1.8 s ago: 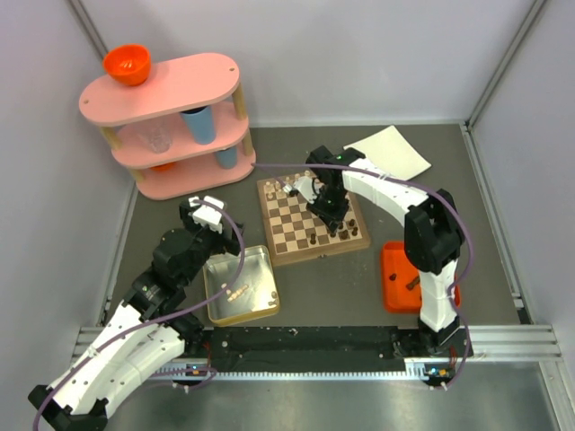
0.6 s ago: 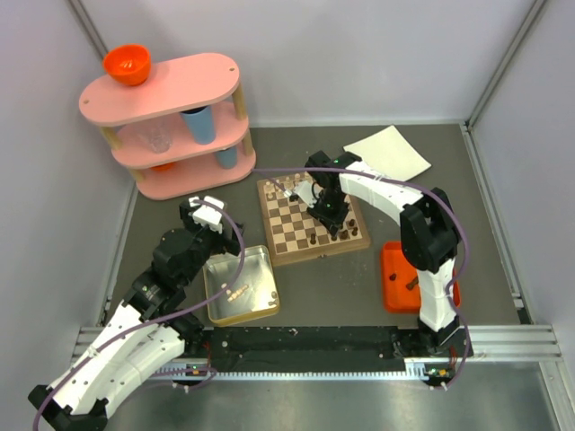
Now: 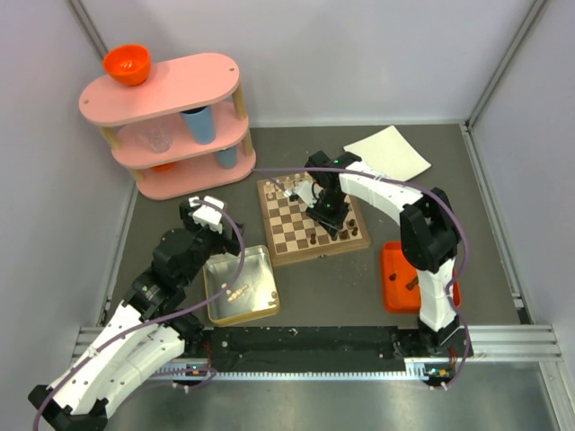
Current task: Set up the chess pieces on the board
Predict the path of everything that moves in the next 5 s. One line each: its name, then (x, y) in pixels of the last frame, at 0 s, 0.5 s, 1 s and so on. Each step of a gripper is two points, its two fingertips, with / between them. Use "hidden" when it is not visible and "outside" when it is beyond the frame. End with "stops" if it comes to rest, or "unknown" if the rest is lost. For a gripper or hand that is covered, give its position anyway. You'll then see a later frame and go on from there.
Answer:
tall dark chess piece: (414, 282) (414, 282) (414, 282) (414, 282) (414, 282) (414, 282) (414, 282) (411, 279) (408, 259) (388, 218) (384, 202)
robot's left gripper: (212, 210)/(244, 223) (211, 210)/(244, 223) (223, 211)/(253, 227) (280, 217)/(297, 235) (293, 232)/(306, 248) (293, 235)/(306, 251) (292, 239)/(306, 254) (291, 238)/(305, 253) (295, 237)/(308, 252) (342, 221)/(357, 233) (375, 205)/(392, 209)
robot's right gripper: (333, 236)/(336, 232) (332, 236)/(337, 227) (348, 214)/(354, 203) (390, 240)/(395, 231) (395, 272)/(398, 263) (415, 294)/(415, 281) (415, 288)/(412, 276) (411, 282)/(410, 279) (409, 263)/(409, 262) (383, 209)/(383, 208) (383, 197)/(383, 197)

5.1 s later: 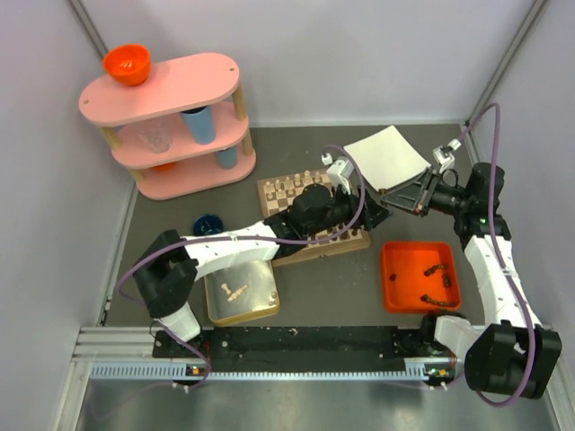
tall dark chess piece: (385, 200) (381, 202) (365, 205) (344, 245) (337, 268) (340, 266) (344, 262) (343, 251) (340, 244) stops
robot's left gripper: (376, 207)/(391, 211) (383, 207)/(387, 209) (371, 212)/(374, 214) (338, 254)/(339, 257) (329, 279)/(329, 280) (340, 272)/(339, 274) (341, 266)/(341, 270) (322, 238)/(326, 259) (332, 220)/(339, 251) (339, 231)/(341, 245) (338, 232)/(340, 251)
robot's right gripper: (382, 196)/(383, 197) (381, 199)/(381, 199) (379, 203)/(383, 205) (369, 259)/(370, 227) (360, 284)/(350, 256) (352, 276)/(345, 259) (348, 266)/(347, 264) (346, 250)/(346, 249) (344, 240)/(343, 239) stops

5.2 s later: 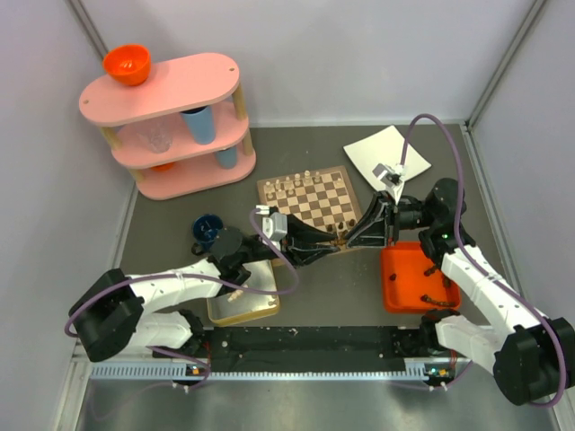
tall dark chess piece: (338, 242) (335, 238) (329, 231) (325, 219) (327, 232) (327, 232) (329, 230) (327, 233) (325, 234) stops
robot's left gripper: (339, 238)/(339, 248) (339, 242)/(339, 246) (329, 240)/(329, 240) (320, 219)/(320, 219) (329, 226)/(330, 226) (329, 235)/(329, 235) (331, 228)/(331, 228) (329, 230)/(329, 231) (326, 233)/(326, 233) stops
robot's right gripper: (344, 240)/(344, 239) (344, 241)/(344, 240) (363, 223)/(363, 202) (396, 200)/(414, 188) (397, 203)/(417, 191) (399, 205)/(420, 193) stops

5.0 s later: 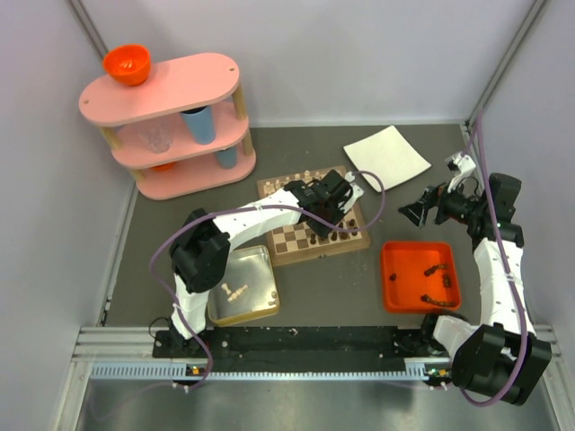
robot's left gripper: (324, 233)/(325, 233) (325, 234)/(325, 234) (324, 235)/(325, 236) (322, 233)/(326, 237) (321, 233)/(326, 237) (320, 231)/(327, 238) (318, 230)/(328, 238) (321, 210)/(335, 222) (260, 180)/(288, 196) (232, 203)/(261, 219) (232, 199)/(261, 216)
robot's right gripper: (400, 207)/(422, 196) (400, 207)/(422, 197) (400, 207)/(422, 197) (401, 207)/(423, 197) (402, 207)/(424, 197) (402, 207)/(425, 197) (403, 207)/(425, 197) (403, 207)/(426, 196) (398, 224)/(416, 205) (405, 256)/(417, 229) (434, 271)/(445, 258)

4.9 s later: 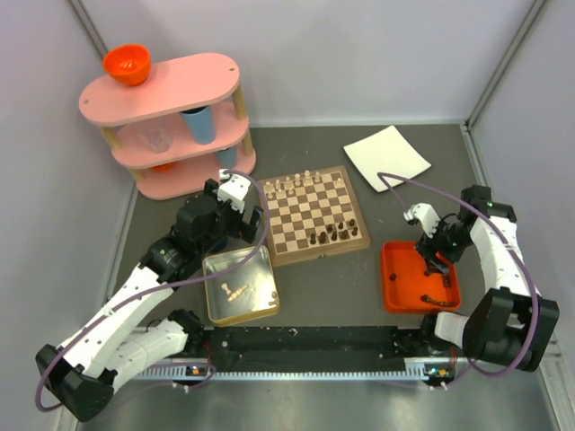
short dark chess piece: (434, 268) (434, 268) (434, 268) (434, 268) (434, 267) (432, 252) (365, 235) (286, 229) (271, 237) (277, 239) (281, 244)
robot's left gripper: (232, 199)/(261, 216) (231, 198)/(260, 216) (232, 200)/(261, 217) (233, 200)/(262, 219) (233, 201)/(262, 219) (232, 200)/(261, 218) (203, 195)/(238, 205) (154, 208)/(193, 207) (158, 207)/(198, 206) stops
robot's right gripper: (429, 270)/(439, 253) (441, 261)/(457, 251) (433, 267)/(439, 260) (433, 270)/(437, 265) (435, 267)/(435, 267) (435, 252)/(435, 251) (367, 232)/(367, 232) (287, 227)/(287, 227) (272, 235)/(272, 235) (279, 240)/(279, 239) (282, 245)/(282, 245)

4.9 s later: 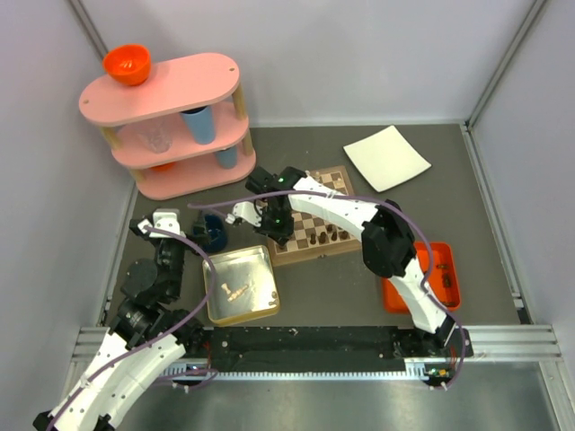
robot's right gripper: (282, 244)/(282, 244) (282, 245)/(282, 245) (281, 245)/(281, 244) (280, 247)/(281, 241) (279, 249)/(280, 236) (279, 244)/(280, 235) (279, 246)/(280, 233) stops

